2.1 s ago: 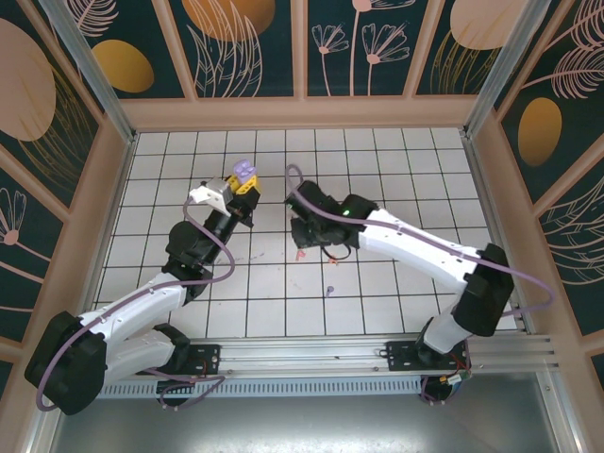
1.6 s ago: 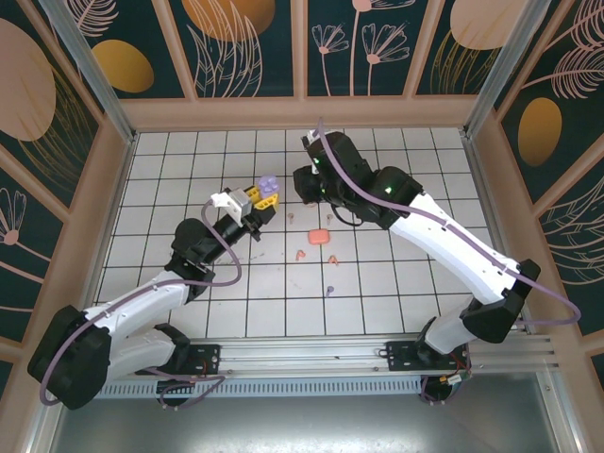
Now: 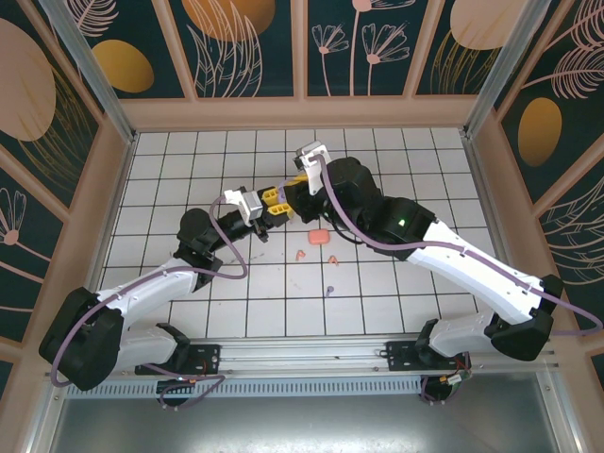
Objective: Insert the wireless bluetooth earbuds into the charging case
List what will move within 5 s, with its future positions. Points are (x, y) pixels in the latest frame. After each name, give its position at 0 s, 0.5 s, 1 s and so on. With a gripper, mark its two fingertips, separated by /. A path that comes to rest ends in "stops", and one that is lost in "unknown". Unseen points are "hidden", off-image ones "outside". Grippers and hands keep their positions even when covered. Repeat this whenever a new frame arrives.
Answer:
purple round charging case: (284, 192) (284, 190) (284, 189) (279, 189) (275, 189) (270, 190) stops
robot's left gripper: (292, 194)/(295, 201) (292, 193)/(295, 199) (292, 193)/(296, 200) (291, 191)/(295, 197) (286, 193)/(290, 199) (274, 192)/(278, 198) stops
robot's right gripper: (288, 186)/(296, 181) (287, 187)/(294, 183) (282, 193)/(289, 188) (274, 176)/(299, 165) (323, 187)/(347, 191) (338, 266)/(353, 273) (331, 283)/(343, 288) (327, 286)/(338, 290) (326, 286)/(334, 289) (323, 281)/(328, 281) (321, 262)/(326, 262)

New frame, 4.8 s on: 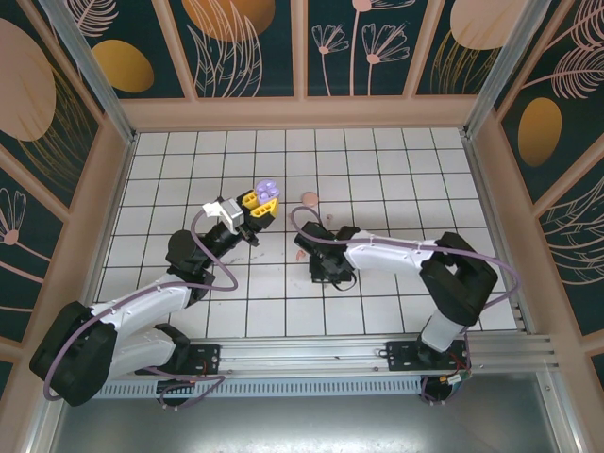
purple round charging case: (266, 191) (270, 190) (275, 185) (277, 180) (277, 178) (278, 178) (278, 179) (278, 180) (280, 191) (282, 204) (278, 200)
purple earbud: (262, 194) (266, 193) (270, 186) (272, 181) (273, 179) (273, 179) (273, 180) (274, 181) (276, 193) hidden hidden
purple earbud: hidden hidden hidden (283, 176) (281, 178) (279, 181) (279, 182) (279, 184) (283, 194) hidden hidden
robot's left gripper: (271, 193)/(276, 199) (274, 192)/(279, 198) (278, 188)/(282, 194) (284, 183)/(289, 189) (284, 180)/(289, 186) (285, 181)/(289, 187) (286, 181)/(290, 188) (285, 182)/(289, 188) (285, 194)/(289, 200) (286, 203)/(289, 209) (282, 200)/(286, 204)
robot's right gripper: (323, 276)/(328, 276) (316, 216)/(321, 217) (310, 156)/(317, 157) (294, 159)/(301, 159) (286, 169)/(293, 167) (285, 170)/(291, 169) (284, 176)/(289, 175) (279, 171)/(300, 167) (284, 146)/(292, 145) (278, 180)/(279, 180) (312, 189)/(320, 189)

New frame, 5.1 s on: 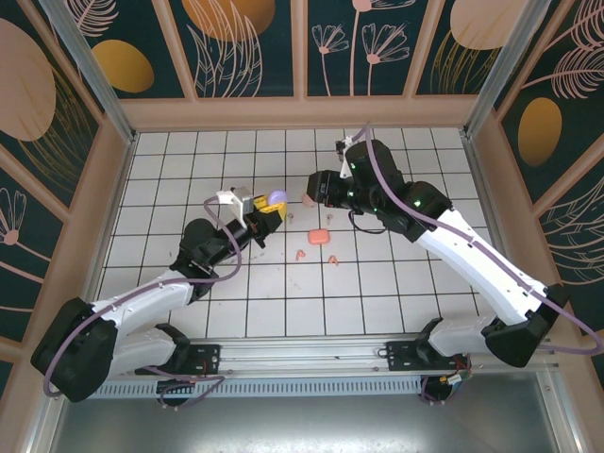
purple round charging case: (277, 198) (262, 209) (261, 226) (260, 231) (259, 235) stops
robot's left gripper: (280, 199)/(284, 203) (265, 213)/(269, 213) (265, 231)/(268, 230) (260, 240)/(263, 237) (252, 239)/(259, 233) (226, 226)/(239, 219) (209, 208)/(236, 199) (210, 199)/(238, 190) (208, 197)/(236, 188) (209, 197)/(237, 188) (227, 208)/(249, 201)
robot's right gripper: (311, 184)/(323, 186) (307, 131)/(335, 143) (301, 98)/(328, 114) (299, 90)/(323, 106) (287, 103)/(311, 119) (306, 178)/(330, 188) (306, 217)/(332, 221) (311, 234)/(336, 234) (310, 233)/(332, 232) (310, 236)/(330, 235) (310, 231)/(328, 232)

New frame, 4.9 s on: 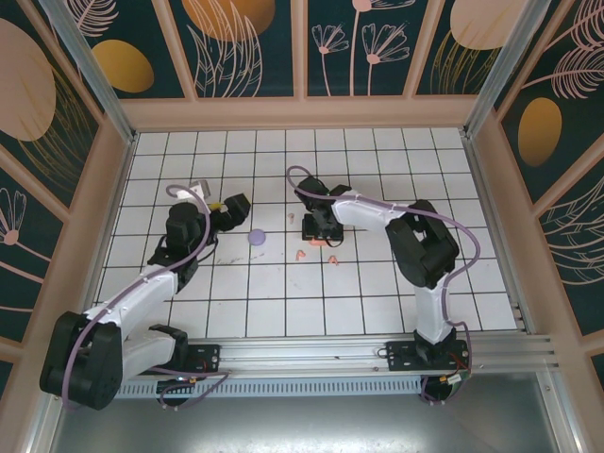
coral rectangular charging case: (319, 238) (300, 207) (285, 183) (282, 183) (279, 183) (278, 183) (278, 183) (280, 183) (281, 183) (288, 183) (305, 186)
robot's left gripper: (221, 203)/(245, 196) (251, 204)/(267, 204) (272, 209)/(279, 207) (274, 203)/(280, 201) (273, 183)/(279, 185) (275, 182)/(280, 184) (277, 182)/(280, 183) (278, 182)/(280, 182) (279, 182)/(281, 182) (283, 185)/(284, 185) (304, 185)/(305, 187)
robot's right gripper: (311, 235)/(329, 235) (296, 189)/(313, 197) (277, 172)/(291, 185) (277, 172)/(291, 185) (275, 174)/(289, 187) (274, 175)/(288, 187) (274, 174)/(288, 187) (275, 173)/(289, 186) (274, 171)/(291, 188) (300, 156)/(319, 177) (344, 188)/(367, 194)

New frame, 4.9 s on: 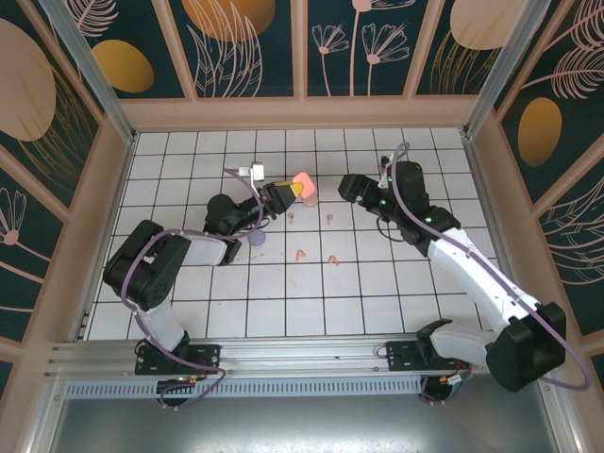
coral rectangular charging case: (303, 185) (311, 192) (316, 196) (317, 194) (317, 193) (316, 193) (316, 193) (316, 193) (319, 190) (326, 192) (330, 196)
robot's left gripper: (300, 184)/(301, 185) (312, 193)/(312, 195) (313, 194)/(313, 196) (312, 193)/(313, 195) (312, 193)/(312, 195) (312, 193)/(312, 195) (313, 193)/(313, 195) (313, 192)/(313, 194) (309, 185)/(312, 193) (303, 176)/(314, 191) (311, 185)/(318, 199)
robot's right gripper: (343, 183)/(366, 193) (329, 202)/(347, 198) (322, 201)/(339, 197) (326, 193)/(342, 192) (335, 196)/(350, 195) (328, 198)/(337, 197) (325, 195)/(331, 195) (323, 195)/(325, 195) (325, 192)/(325, 192) (340, 192)/(340, 192) (341, 196)/(342, 196)

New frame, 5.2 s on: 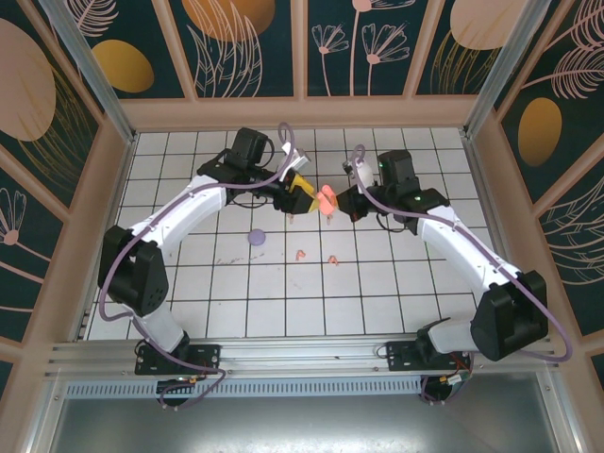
coral rectangular charging case: (327, 200) (320, 203) (317, 203) (315, 203) (303, 196) (276, 178) (252, 163) (244, 159) stops
robot's left gripper: (312, 191)/(318, 203) (313, 203)/(316, 213) (314, 204)/(316, 213) (314, 208)/(315, 212) (310, 208)/(311, 211) (279, 183)/(283, 187) (254, 165)/(260, 167) (247, 162)/(252, 164) stops
robot's right gripper: (336, 199)/(336, 199) (328, 202)/(328, 202) (325, 203)/(326, 203) (323, 203)/(323, 203) (323, 198)/(336, 190) (331, 210)/(349, 210) (303, 246)/(324, 251) (288, 253)/(308, 259) (284, 255)/(304, 260) (282, 245)/(302, 251) (290, 247)/(310, 250)

